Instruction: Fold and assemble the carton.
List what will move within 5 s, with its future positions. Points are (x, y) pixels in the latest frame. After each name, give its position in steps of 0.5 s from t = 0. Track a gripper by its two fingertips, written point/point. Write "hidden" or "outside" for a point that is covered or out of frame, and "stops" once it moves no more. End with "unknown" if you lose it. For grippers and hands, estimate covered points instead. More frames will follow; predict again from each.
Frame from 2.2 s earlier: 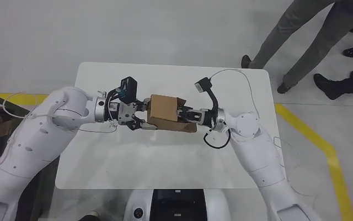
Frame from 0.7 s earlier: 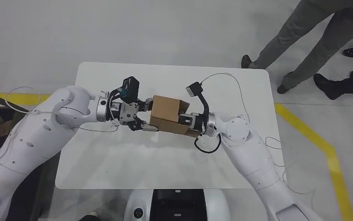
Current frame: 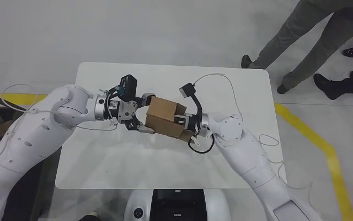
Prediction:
brown cardboard carton: (167, 118) (164, 119) (164, 117) (164, 114) (163, 112) (162, 112) (164, 115) stops
robot's left gripper: (155, 98)/(153, 135) (156, 100)/(153, 136) (157, 104)/(155, 132) (156, 102)/(154, 128) (151, 97)/(151, 120) (151, 100)/(151, 121) (153, 101)/(151, 133) (149, 93)/(148, 129) (149, 94)/(147, 130) (153, 101)/(151, 127) (152, 100)/(151, 126)
robot's right gripper: (149, 116)/(149, 116) (145, 118)/(145, 118) (146, 117)/(146, 117) (152, 113)/(153, 111) (160, 104)/(162, 102) (158, 108)/(160, 106) (151, 111)/(151, 110) (150, 109)/(150, 109) (148, 112)/(148, 112) (148, 114)/(148, 114) (149, 114)/(151, 109)

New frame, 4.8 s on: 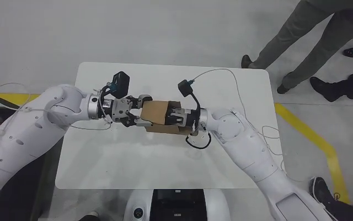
brown cardboard carton: (163, 117) (164, 113) (164, 112) (164, 114) (165, 110) (163, 110) (164, 109) (163, 108) (159, 109) (158, 109) (161, 120)
robot's left gripper: (152, 101)/(151, 126) (151, 100)/(151, 123) (151, 100)/(151, 122) (152, 102)/(152, 125) (152, 101)/(152, 123) (150, 104)/(150, 117) (137, 89)/(138, 122) (134, 88)/(136, 122) (133, 87)/(135, 122) (134, 87)/(134, 121) (136, 91)/(136, 126)
robot's right gripper: (148, 113)/(148, 113) (153, 110)/(156, 105) (148, 112)/(150, 108) (146, 111)/(147, 110) (151, 110)/(154, 104) (156, 107)/(159, 103) (154, 104)/(155, 102) (150, 105)/(150, 104) (146, 111)/(146, 111) (147, 110)/(147, 110) (147, 123)/(147, 123)

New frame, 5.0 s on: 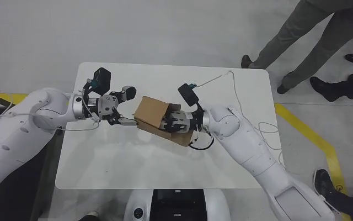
brown cardboard carton: (161, 120) (155, 122) (155, 123) (156, 125) (157, 125) (152, 118) (145, 109) (137, 101) (140, 104) (141, 106) (144, 110)
robot's left gripper: (136, 91)/(136, 126) (143, 96)/(142, 135) (146, 98)/(143, 138) (146, 99)/(143, 136) (149, 104)/(147, 131) (143, 98)/(142, 124) (135, 94)/(135, 119) (124, 85)/(126, 109) (128, 88)/(129, 113) (131, 90)/(132, 115) (131, 92)/(132, 117)
robot's right gripper: (147, 123)/(147, 123) (143, 126)/(142, 126) (142, 129)/(142, 128) (143, 129)/(143, 129) (145, 128)/(145, 127) (154, 133)/(149, 112) (163, 122)/(160, 97) (160, 113)/(159, 110) (152, 109)/(152, 109) (145, 109)/(145, 108) (157, 100)/(157, 100)

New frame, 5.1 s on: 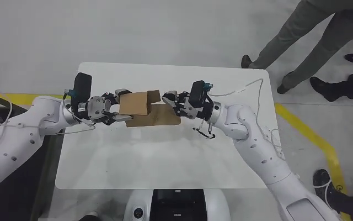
brown cardboard carton: (145, 110) (146, 111) (148, 111) (150, 110) (151, 107) (149, 108) (149, 109) (150, 110) (150, 113) stops
robot's left gripper: (132, 94)/(132, 118) (133, 94)/(134, 120) (136, 95)/(137, 121) (140, 93)/(141, 119) (138, 91)/(139, 115) (136, 92)/(137, 118) (137, 93)/(137, 119) (138, 94)/(138, 120) (141, 97)/(141, 123) stops
robot's right gripper: (161, 98)/(161, 98) (164, 97)/(164, 97) (159, 95)/(160, 94) (153, 102)/(153, 101) (170, 90)/(170, 90) (190, 90)/(190, 90) (191, 92)/(191, 92) (184, 115)/(184, 115) (173, 109)/(173, 110) (167, 108)/(167, 108) (168, 108)/(168, 111)

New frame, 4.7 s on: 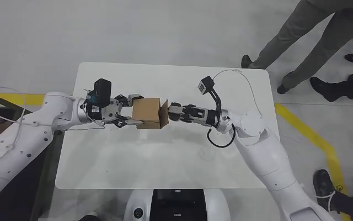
robot's right gripper: (167, 108)/(167, 110) (167, 110)/(167, 112) (168, 107)/(168, 107) (166, 108)/(166, 111) (165, 110)/(165, 113) (165, 111)/(165, 113) (162, 111)/(162, 111) (158, 110)/(158, 111) (159, 106)/(160, 109) stops

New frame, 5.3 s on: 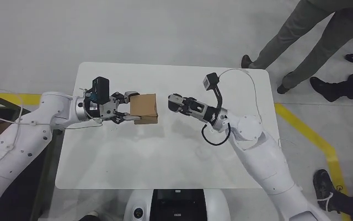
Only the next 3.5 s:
brown cardboard carton: (144, 109) (146, 113) (148, 115) stops
robot's left gripper: (139, 95)/(141, 119) (140, 102)/(143, 122) (142, 105)/(146, 123) (139, 100)/(146, 128) (121, 84)/(135, 114) (97, 71)/(119, 98) (94, 73)/(118, 99) (94, 73)/(118, 99)
robot's right gripper: (168, 97)/(168, 100) (192, 90)/(190, 94) (203, 92)/(199, 96) (204, 96)/(201, 97) (215, 93)/(217, 90) (229, 89)/(245, 81) stops

